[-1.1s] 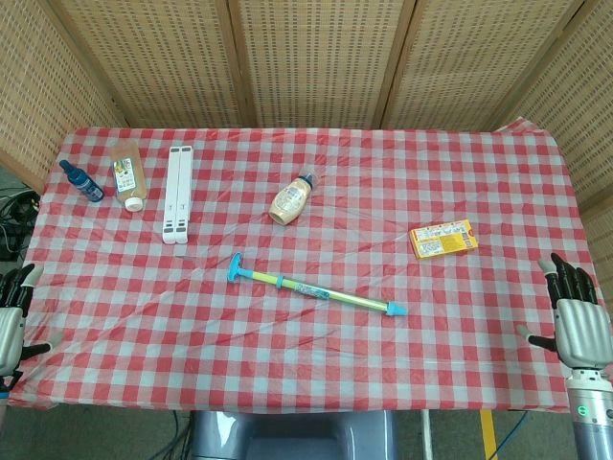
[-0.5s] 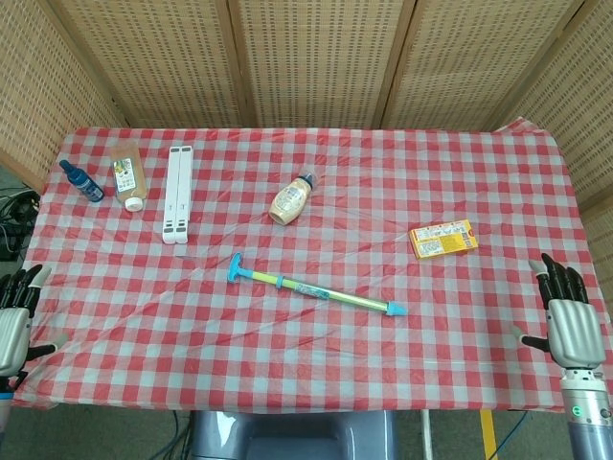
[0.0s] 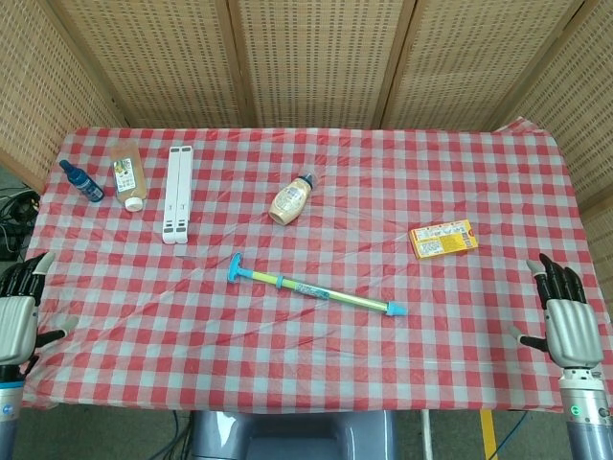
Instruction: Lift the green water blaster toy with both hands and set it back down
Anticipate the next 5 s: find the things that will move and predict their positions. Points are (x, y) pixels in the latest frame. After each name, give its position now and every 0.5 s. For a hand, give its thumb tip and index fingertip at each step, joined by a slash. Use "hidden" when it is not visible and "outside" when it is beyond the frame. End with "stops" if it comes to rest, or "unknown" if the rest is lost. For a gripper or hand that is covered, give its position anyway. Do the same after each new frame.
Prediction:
green and blue water blaster toy: (314, 291) (314, 291) (314, 291) (314, 291) (314, 291) (314, 291) (314, 291) (313, 290) (308, 284) (294, 263) (280, 250)
left robot hand: (77, 319)/(53, 253) (131, 287)/(131, 249) (187, 264)/(189, 246) (216, 269)/(221, 253) (230, 275)/(236, 261) (237, 278)/(243, 264) (243, 282)/(252, 268) (244, 282)/(252, 267) (239, 271)/(246, 255) (220, 257)/(224, 240) (202, 247)/(205, 231)
right robot hand: (510, 328)/(528, 261) (517, 323)/(537, 256) (524, 321)/(546, 254) (524, 321)/(547, 255) (522, 324)/(545, 256) (522, 324)/(544, 256) (522, 324)/(544, 257) (520, 324)/(543, 258) (518, 324)/(541, 258) (511, 317)/(531, 255) (475, 290)/(481, 240)

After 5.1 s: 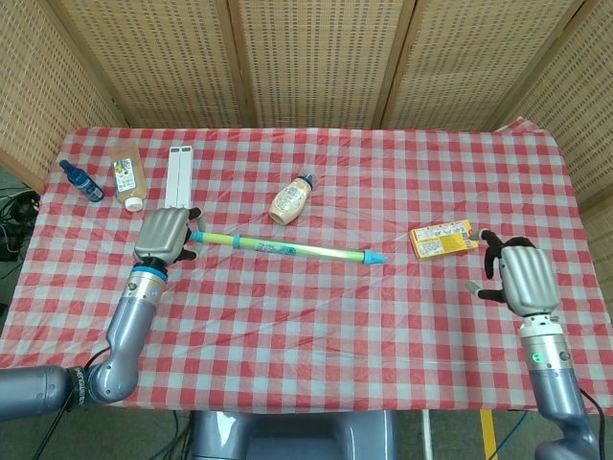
green and blue water blaster toy: (278, 247) (274, 250) (284, 254) (298, 256) (310, 258) (311, 258) (310, 258) (313, 258) (319, 256) stops
left robot hand: (199, 245)/(201, 230) (194, 249)/(196, 233) (204, 252)/(207, 237) (216, 253)/(219, 238) (229, 253)/(232, 239) (229, 253)/(233, 239) (228, 253)/(231, 239) (222, 253)/(224, 240) (207, 254)/(206, 241) (186, 255)/(184, 242) (175, 256)/(173, 242)
right robot hand: (467, 284)/(470, 237) (421, 286)/(421, 248) (407, 286)/(409, 251) (397, 280)/(400, 251) (396, 279)/(398, 253) (397, 279)/(397, 256) (397, 280)/(396, 260) (405, 279)/(407, 259) (428, 275)/(430, 256) (447, 276)/(451, 257) (456, 274)/(460, 255)

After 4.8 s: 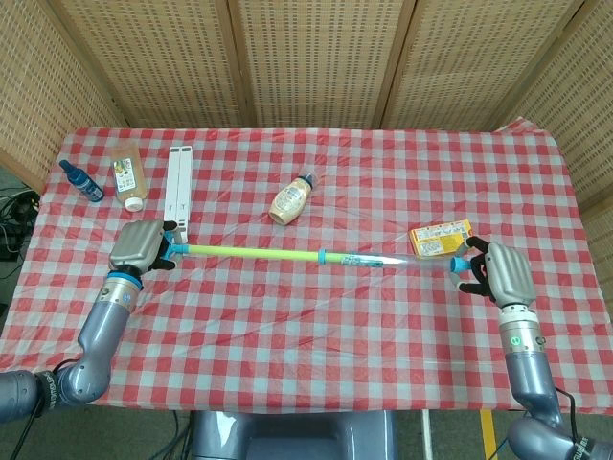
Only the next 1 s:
green and blue water blaster toy: (320, 257) (320, 255) (310, 296)
left robot hand: (179, 256)/(177, 242) (169, 256)/(168, 242) (168, 283)/(174, 240)
right robot hand: (452, 274)/(456, 256) (462, 273)/(466, 254) (459, 293)/(466, 237)

